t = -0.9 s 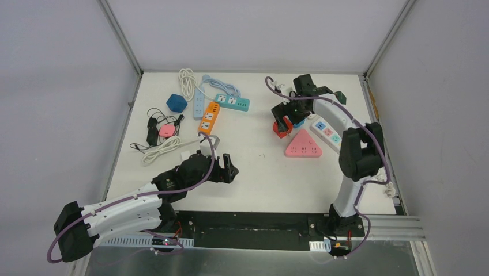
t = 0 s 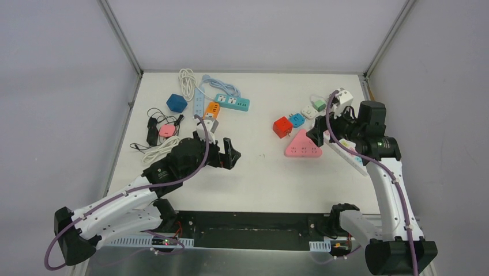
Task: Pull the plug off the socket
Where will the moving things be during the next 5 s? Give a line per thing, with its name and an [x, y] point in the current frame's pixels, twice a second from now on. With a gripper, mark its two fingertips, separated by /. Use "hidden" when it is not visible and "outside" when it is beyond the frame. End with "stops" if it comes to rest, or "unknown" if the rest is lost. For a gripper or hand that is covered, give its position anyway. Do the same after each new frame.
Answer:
robot's left gripper: [221, 143]/[240, 152] [210, 124]/[232, 134] [185, 123]/[209, 131] [178, 128]/[200, 131] stops
robot's right gripper: [307, 133]/[326, 123] [307, 133]/[326, 124] [309, 133]/[328, 124] [313, 131]/[335, 123] [316, 128]/[338, 121] [317, 126]/[339, 121] stops

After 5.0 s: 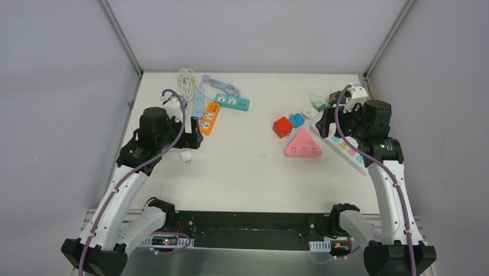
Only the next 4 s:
robot's left gripper: [181, 129]/[203, 134] [181, 129]/[204, 134] [182, 129]/[204, 134] [182, 129]/[204, 134] [183, 130]/[205, 135] [183, 130]/[205, 135] [183, 130]/[205, 135] [186, 122]/[207, 126] [187, 117]/[208, 122]
robot's right gripper: [317, 124]/[340, 119] [317, 124]/[339, 119] [317, 124]/[339, 119] [316, 124]/[339, 119] [316, 124]/[339, 119] [316, 124]/[339, 119] [316, 122]/[338, 119] [318, 113]/[341, 111] [314, 104]/[336, 101]

